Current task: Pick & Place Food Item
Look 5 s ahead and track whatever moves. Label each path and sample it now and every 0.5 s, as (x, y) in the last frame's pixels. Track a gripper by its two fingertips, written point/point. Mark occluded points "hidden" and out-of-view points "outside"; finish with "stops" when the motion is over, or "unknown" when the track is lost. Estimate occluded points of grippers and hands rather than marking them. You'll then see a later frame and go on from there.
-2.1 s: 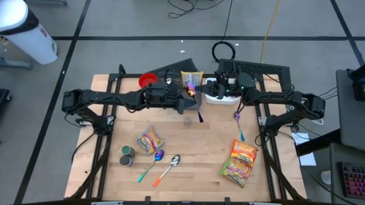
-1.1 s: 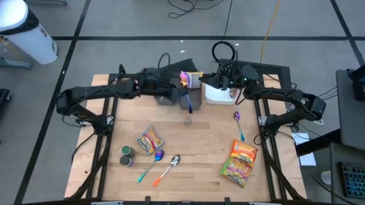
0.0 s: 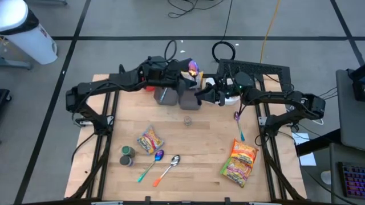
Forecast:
iridescent metal spoon: (196, 80) (196, 81) (196, 81) (198, 77) (204, 71) (204, 72) (201, 76) stops
robot's left gripper: (197, 83)/(197, 83) (197, 84)/(197, 84) (196, 83)/(197, 83) (194, 78)/(197, 80) (191, 71)/(195, 73) (191, 61)/(194, 59) (188, 72)/(192, 66) (187, 79)/(191, 73) (184, 75)/(188, 70) (187, 78)/(191, 72) (189, 82)/(193, 76)
robot's right gripper: (197, 96)/(195, 94) (196, 96)/(195, 95) (195, 95)/(195, 95) (196, 91)/(196, 91) (207, 82)/(207, 82) (208, 77)/(208, 77) (212, 75)/(212, 75) (211, 71)/(211, 71) (211, 73)/(211, 73) (209, 73)/(209, 73) (208, 71)/(208, 71)

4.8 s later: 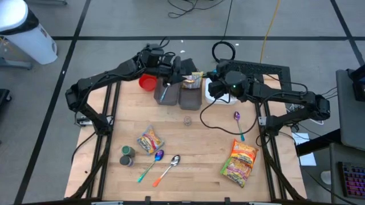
iridescent metal spoon: (200, 76) (199, 76) (198, 75) (199, 75) (198, 77) (196, 80) (194, 83) (186, 90) (183, 97) (188, 106) (192, 103)
robot's left gripper: (188, 80)/(192, 74) (189, 83)/(193, 77) (190, 80)/(192, 78) (190, 79)/(191, 78) (190, 76)/(190, 76) (187, 69)/(187, 69) (182, 81)/(182, 81) (173, 83)/(174, 83) (171, 92)/(171, 92) (179, 98)/(179, 98) (183, 96)/(183, 96)
robot's right gripper: (208, 73)/(208, 73) (208, 71)/(208, 71) (208, 70)/(208, 70) (208, 71)/(208, 70) (206, 74)/(207, 69) (217, 71)/(221, 65) (217, 78)/(218, 73) (205, 76)/(206, 75) (193, 87)/(192, 85) (189, 95)/(189, 93) (187, 95)/(187, 92)

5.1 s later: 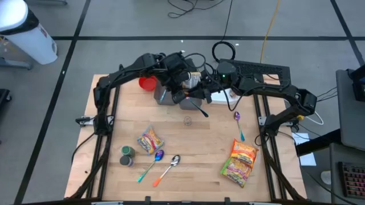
iridescent metal spoon: (193, 102) (194, 104) (195, 103) (197, 94) (203, 72) (206, 62) (207, 58) (207, 57) (207, 57) (205, 57) (185, 55)
robot's left gripper: (183, 95)/(183, 95) (184, 96)/(184, 96) (186, 93)/(187, 95) (181, 81)/(183, 85) (187, 60)/(190, 64) (201, 65)/(204, 69) (205, 61)/(208, 65) (208, 60)/(211, 64) (210, 62)/(210, 62) (209, 63)/(209, 63) (187, 62)/(187, 62)
robot's right gripper: (187, 95)/(187, 93) (187, 94)/(187, 94) (187, 93)/(187, 93) (189, 86)/(189, 86) (203, 59)/(203, 59) (208, 49)/(208, 49) (210, 46)/(210, 46) (210, 45)/(210, 45) (210, 46)/(210, 46) (209, 47)/(210, 45) (215, 46)/(217, 43)

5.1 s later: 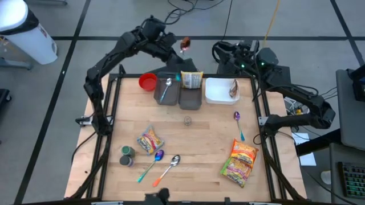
iridescent metal spoon: (182, 55) (173, 60) (171, 79) (170, 81) (170, 83) (169, 85) (169, 86) stops
robot's left gripper: (184, 61)/(184, 61) (174, 66)/(174, 66) (172, 84)/(172, 84) (169, 83)/(169, 84) (169, 86)/(169, 86) (169, 89)/(169, 89) (170, 90)/(170, 90) (168, 91)/(168, 91) (167, 90)/(168, 90) (167, 91)/(167, 91) (165, 90)/(170, 92)
robot's right gripper: (215, 47)/(217, 44) (213, 52)/(216, 49) (211, 57)/(214, 55) (211, 59)/(214, 57) stops

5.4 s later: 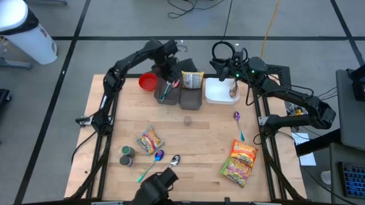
robot's left gripper: (166, 82)/(171, 84) (168, 68)/(172, 71) (167, 101)/(170, 104) (169, 131)/(172, 132) (182, 122)/(185, 123) (163, 132)/(168, 134) (123, 137)/(131, 141) (110, 145)/(118, 146) (119, 154)/(127, 155) (118, 151)/(126, 153) (111, 145)/(120, 147)
robot's right gripper: (210, 61)/(213, 59) (209, 68)/(212, 67) (207, 78)/(210, 76) (204, 86)/(207, 83) (202, 93)/(204, 89) (201, 96)/(203, 92) (202, 97)/(203, 95) (203, 100)/(203, 97) stops

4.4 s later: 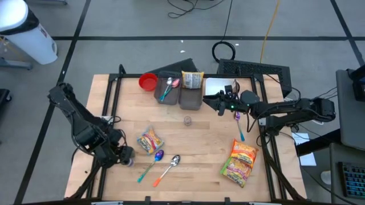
robot's left gripper: (119, 153)/(127, 155) (112, 146)/(120, 148) (113, 141)/(121, 143) (115, 137)/(124, 140) (117, 139)/(121, 140) (119, 139)/(119, 140) (110, 144)/(122, 146) (117, 147)/(128, 148) (115, 146)/(127, 148) (114, 147)/(129, 149) (118, 149)/(132, 151)

